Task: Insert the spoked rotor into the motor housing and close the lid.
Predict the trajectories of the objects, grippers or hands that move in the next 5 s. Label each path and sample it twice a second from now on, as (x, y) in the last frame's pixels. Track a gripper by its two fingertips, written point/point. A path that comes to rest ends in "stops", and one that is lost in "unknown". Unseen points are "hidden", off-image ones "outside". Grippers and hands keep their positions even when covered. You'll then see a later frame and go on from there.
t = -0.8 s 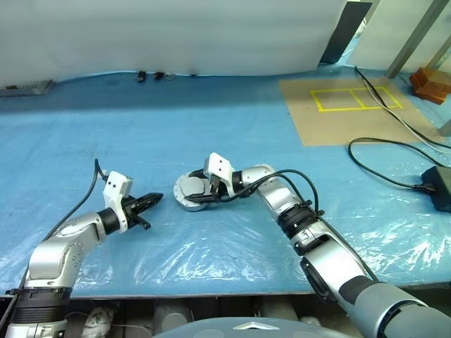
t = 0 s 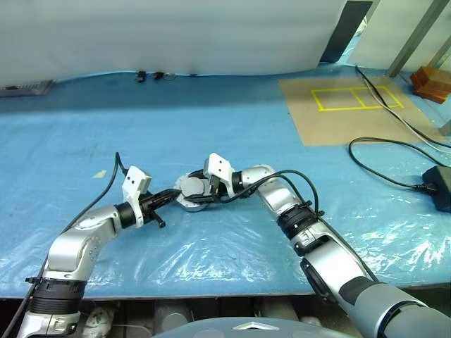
round silver lid: (193, 189) (196, 190) (197, 190) (197, 189) (197, 186) (196, 186) (192, 184) (188, 168) (181, 148) (180, 154) (180, 158)
round silver motor housing: (193, 193) (196, 194) (197, 194) (197, 193) (197, 190) (196, 189) (193, 187) (189, 171) (182, 150) (181, 156) (181, 161)
left gripper: (181, 191)/(179, 189) (183, 188)/(181, 186) (184, 186)/(182, 184) (185, 186)/(183, 185) (185, 187)/(183, 185) (182, 187)/(180, 185) (180, 169)/(177, 168) (161, 157)/(158, 158) (143, 146)/(140, 152) (179, 149)/(174, 158) (187, 145)/(183, 154)
right gripper: (184, 199)/(188, 176) (194, 188)/(201, 170) (214, 174)/(220, 172) (214, 181)/(219, 182) (202, 187)/(209, 189) (205, 194)/(210, 195) (204, 192)/(208, 193) (202, 175)/(206, 179) (200, 156)/(204, 163) (199, 161)/(203, 167) (199, 165)/(203, 170)

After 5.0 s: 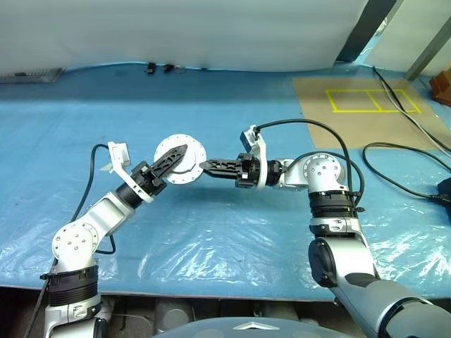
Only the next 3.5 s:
round silver lid: (180, 158) (185, 159) (131, 139) (109, 164) (99, 169) hidden (90, 174) (89, 175)
round silver motor housing: (181, 161) (186, 161) (133, 142) (110, 167) (101, 174) hidden (92, 178) (92, 179)
left gripper: (187, 145)/(183, 154) (190, 144)/(186, 153) (132, 124)/(133, 132) (111, 150)/(111, 158) (59, 158)/(61, 167) (156, 137)/(133, 136) (205, 173)/(185, 159) (195, 169)/(175, 157)
right gripper: (199, 165)/(203, 170) (199, 163)/(202, 169) (197, 158)/(199, 163) (204, 163)/(209, 164) (202, 172)/(207, 173) (215, 156)/(224, 151) (226, 164)/(237, 154) (225, 164)/(238, 154)

